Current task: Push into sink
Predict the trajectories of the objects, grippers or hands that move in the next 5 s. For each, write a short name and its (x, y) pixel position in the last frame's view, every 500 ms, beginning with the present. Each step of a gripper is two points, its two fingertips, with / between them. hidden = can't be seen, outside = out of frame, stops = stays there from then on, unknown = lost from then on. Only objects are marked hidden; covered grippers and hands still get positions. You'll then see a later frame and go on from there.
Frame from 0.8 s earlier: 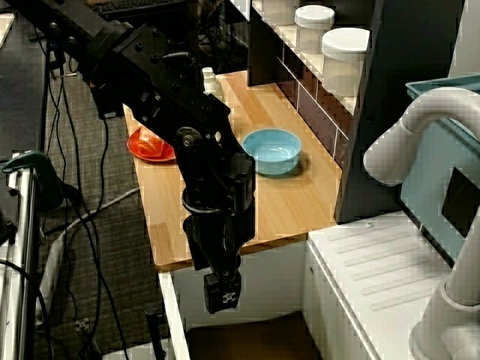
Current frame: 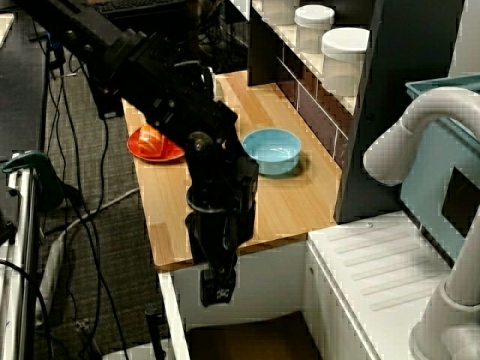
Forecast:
light blue bowl: (271, 151) (271, 151) (271, 151) (271, 151) (271, 151) (271, 151) (271, 151) (271, 151) (271, 152) (267, 161) (261, 194)
black robot gripper: (217, 302)/(208, 260) (230, 223)/(222, 188) (263, 178)/(256, 148) (265, 175)/(267, 145) (263, 169)/(272, 141) (254, 160)/(270, 135) (251, 160)/(267, 134) (255, 162)/(270, 137) (251, 179)/(267, 150) (252, 208)/(268, 175) (246, 248)/(263, 209)

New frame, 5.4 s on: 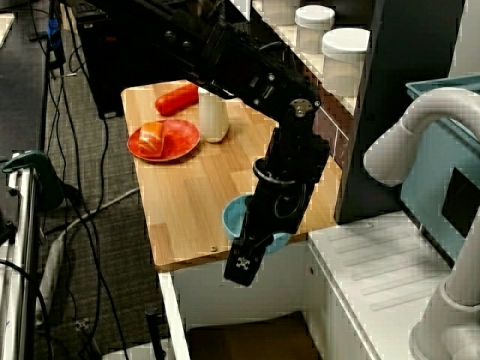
light blue bowl: (257, 223) (259, 264) (275, 310) (282, 334) stops
black robot gripper: (239, 281)/(257, 237) (225, 305)/(248, 261) (220, 316)/(243, 271) (216, 323)/(239, 280) stops

